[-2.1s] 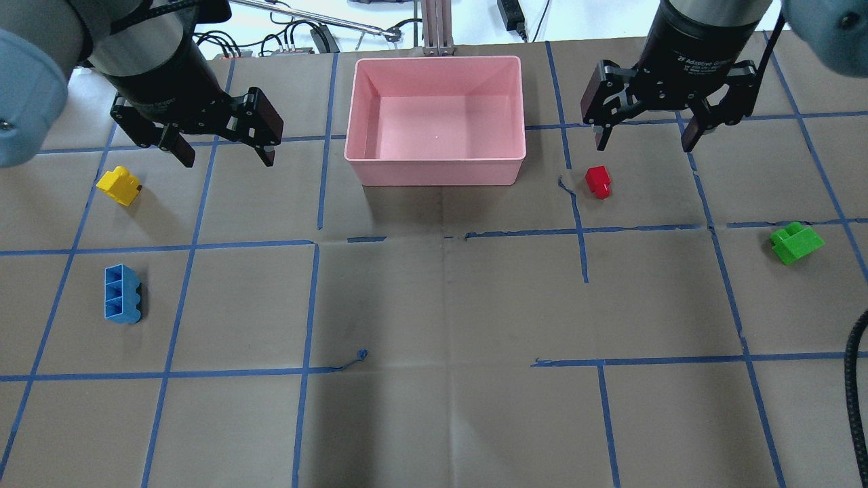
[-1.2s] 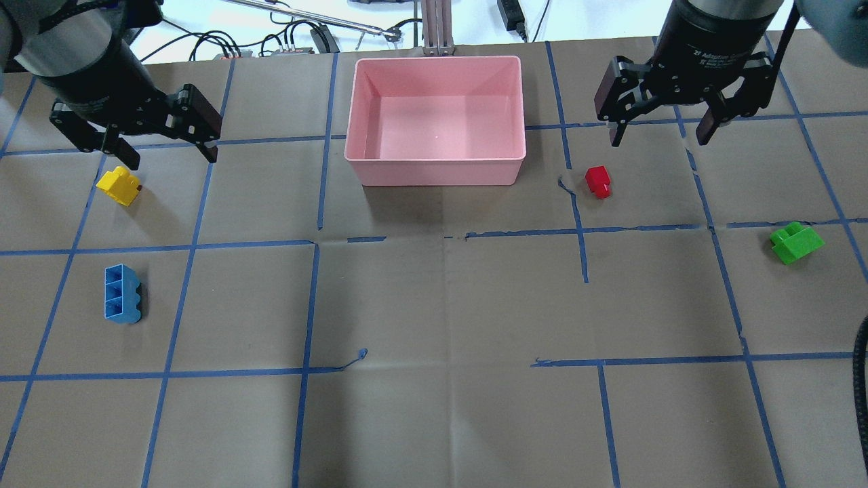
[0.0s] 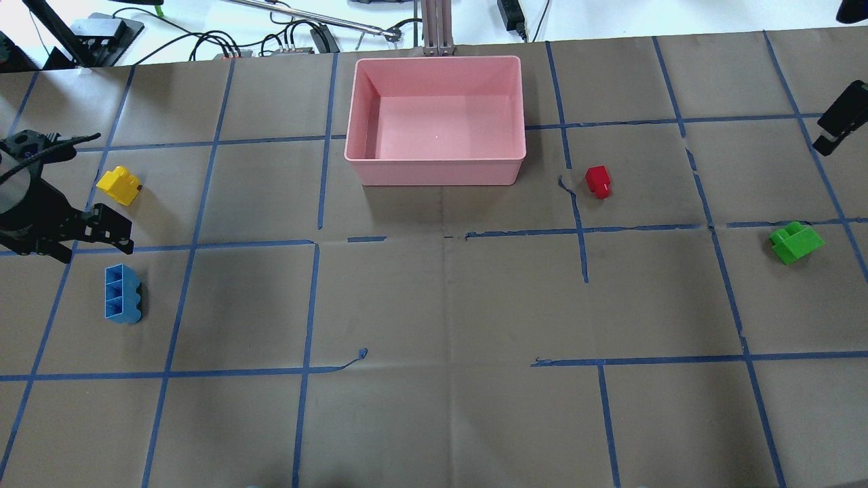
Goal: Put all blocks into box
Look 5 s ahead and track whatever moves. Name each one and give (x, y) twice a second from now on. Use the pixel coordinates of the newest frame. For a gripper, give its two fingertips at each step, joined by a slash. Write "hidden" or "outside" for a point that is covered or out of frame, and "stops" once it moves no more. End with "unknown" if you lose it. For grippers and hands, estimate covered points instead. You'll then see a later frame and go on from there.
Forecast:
blue block: (122, 293) (122, 293) (122, 293) (118, 294) (116, 285) (210, 211) (318, 128) (358, 127) (382, 145) (390, 159) (391, 161)
green block: (795, 243) (795, 243) (795, 243) (795, 243) (795, 243) (805, 227) (817, 209) (803, 166) (782, 116) (686, 91) (558, 95)
robot's left gripper: (73, 261)/(130, 253) (85, 292)/(136, 284) (89, 308)/(136, 299) (105, 307)/(132, 302) (119, 242)/(137, 242) (203, 160)/(220, 164) (308, 123)/(323, 132) (366, 113)/(378, 125) (345, 93)/(375, 122) (218, 99)/(260, 121) (102, 137)/(148, 148)
robot's right gripper: (820, 152)/outside (811, 171)/(851, 147) (782, 203)/(816, 182) (777, 233)/(810, 216) (773, 250)/(806, 234) (776, 251)/(801, 238) (792, 225)/(819, 212) (796, 162)/(826, 149) (739, 102)/(775, 94) (624, 80)/(663, 78) (511, 90)/(550, 92)

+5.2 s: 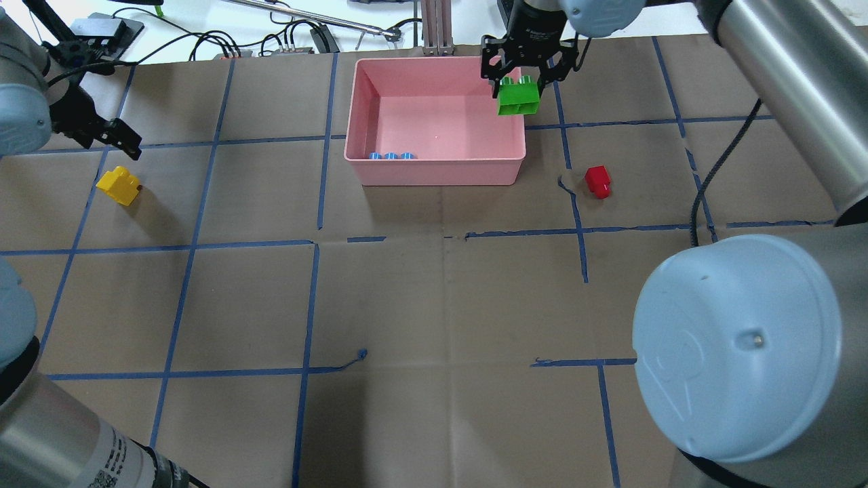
yellow block: (119, 186) (119, 186) (119, 186) (121, 171) (179, 140) (297, 116) (376, 122) (391, 126) (391, 118) stops
green block: (517, 96) (486, 117) (455, 138) stops
small red block: (598, 182) (598, 182) (598, 182) (598, 182) (598, 182) (598, 182) (598, 182) (599, 182) (604, 175) (598, 145) (573, 102)
robot's left gripper: (82, 151)/(126, 162) (83, 175)/(120, 189) (109, 179)/(133, 189) (109, 173)/(122, 178) (163, 136)/(179, 140) (298, 96)/(316, 97) (372, 115)/(388, 119) (348, 97)/(392, 107) (289, 100)/(346, 110) (223, 123)/(289, 131) (214, 145)/(283, 153)
robot's right gripper: (489, 99)/(526, 101) (461, 120)/(495, 123) (449, 111)/(496, 116) (483, 92)/(534, 97) (557, 104)/(609, 103) (582, 146)/(628, 140) (577, 171)/(617, 164) (584, 184)/(620, 177) (593, 185)/(612, 181) (600, 143)/(617, 140) (590, 83)/(609, 83)

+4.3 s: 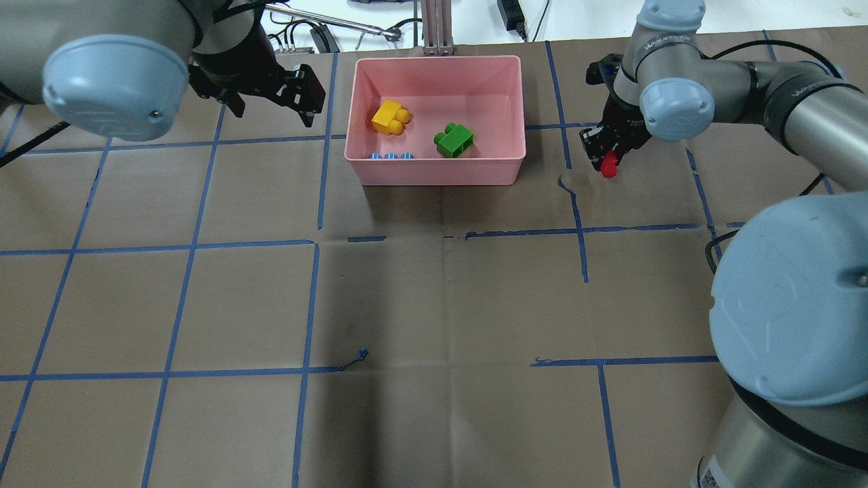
small red block: (608, 163) (583, 119) (558, 76) (495, 97) (468, 109) (472, 109) (475, 115) (476, 147) (476, 155) stops
robot's left gripper: (244, 113)/(307, 122) (211, 137)/(280, 145) (218, 149)/(285, 155) (210, 152)/(278, 155) (209, 153)/(277, 157) (209, 152)/(277, 156) (208, 152)/(277, 155) (207, 151)/(275, 154) stops
robot's right gripper: (596, 167)/(613, 164) (604, 102)/(622, 100) (546, 77)/(565, 79) (471, 107)/(491, 111) (452, 109)/(498, 117) (467, 111)/(514, 113) (465, 115)/(511, 108) (463, 116)/(508, 105) (472, 107)/(520, 99) (514, 89)/(570, 82) (567, 118)/(633, 113)

